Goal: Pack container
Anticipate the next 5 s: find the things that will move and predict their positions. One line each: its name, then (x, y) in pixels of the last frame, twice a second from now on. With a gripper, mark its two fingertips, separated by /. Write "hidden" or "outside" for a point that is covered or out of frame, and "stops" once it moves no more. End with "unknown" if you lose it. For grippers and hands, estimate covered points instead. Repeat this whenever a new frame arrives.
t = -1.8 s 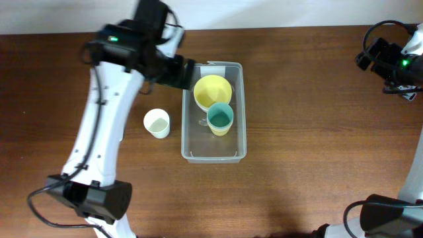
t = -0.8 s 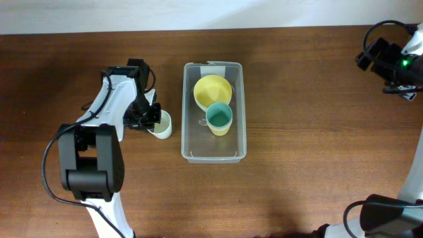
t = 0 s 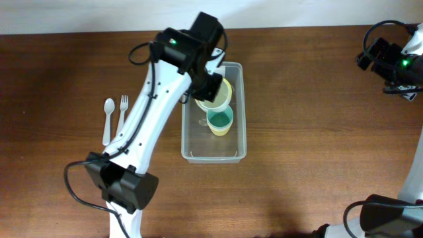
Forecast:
white cup: (214, 99) (217, 115) (218, 114) (218, 114) (218, 114) (218, 114) (218, 114) (218, 114) (219, 114) (222, 122) (229, 140)
teal cup: (220, 117) (219, 118) (219, 118) (219, 117) (219, 117) (219, 117) (219, 117) (219, 117) (219, 117) (222, 123) (227, 137)
yellow cup: (220, 122) (219, 122) (219, 122) (219, 122) (219, 122) (219, 122) (219, 122) (219, 122) (219, 122) (221, 125) (225, 133)
white plastic spoon: (108, 122) (108, 122) (108, 122) (108, 122) (108, 122) (108, 122) (107, 122) (104, 102) (158, 112) (197, 125) (195, 129)
robot's left gripper: (205, 94)/(206, 95) (204, 104)/(216, 109) (150, 73)/(166, 74) (88, 111)/(110, 107) (91, 117)/(107, 114) (98, 114)/(114, 113) (103, 116)/(113, 116) (101, 102)/(103, 102) (172, 84)/(175, 84) (202, 120)/(204, 121) (197, 121)/(200, 121)

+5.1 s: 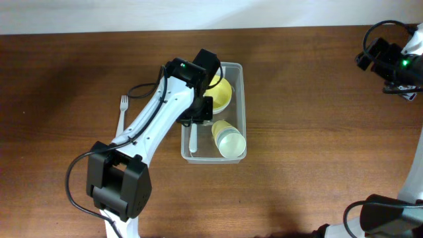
white plastic spoon: (194, 130) (201, 134) (208, 137) stops
white plastic fork: (122, 118) (122, 118) (122, 118) (122, 120) (123, 122) (124, 124) (142, 101) (188, 117) (197, 133) (198, 136) (198, 136)
robot's left gripper: (194, 120)/(197, 120) (178, 112)/(196, 112) (103, 98)/(132, 93) (103, 123)/(127, 118) (116, 124)/(130, 122) (123, 128)/(125, 127) (143, 101)/(144, 101) (189, 117)/(190, 117) (185, 119)/(202, 119) (218, 117)/(226, 123) (233, 135)/(234, 137)

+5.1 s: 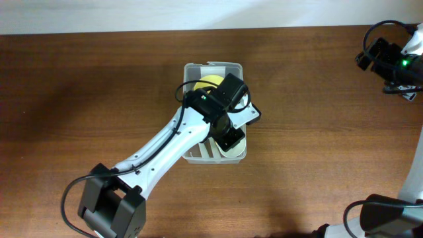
white cup: (231, 143) (228, 132) (218, 120) (214, 114) stops
robot's left gripper: (233, 137)/(233, 138) (228, 126)/(229, 128) (208, 97)/(217, 105) (191, 74)/(207, 83) (74, 87)/(107, 75) stops
robot's right gripper: (356, 58)/(386, 79) (356, 58)/(386, 79) (356, 58)/(386, 79) (356, 58)/(386, 79) (356, 58)/(386, 79) (356, 58)/(386, 79) (371, 53)/(409, 71) (386, 68)/outside (335, 140)/(374, 151) (315, 157)/(348, 165) (314, 157)/(347, 165)

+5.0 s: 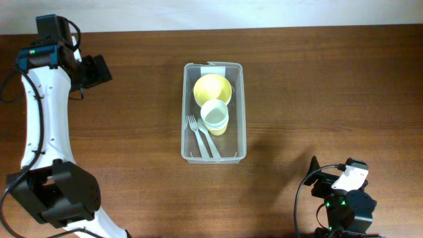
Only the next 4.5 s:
robot's left gripper: (72, 89)/(104, 75) (72, 89)/(104, 75) (85, 53)/(124, 52) (97, 132)/(134, 132) (103, 165)/(139, 164) (106, 166)/(142, 165) stops

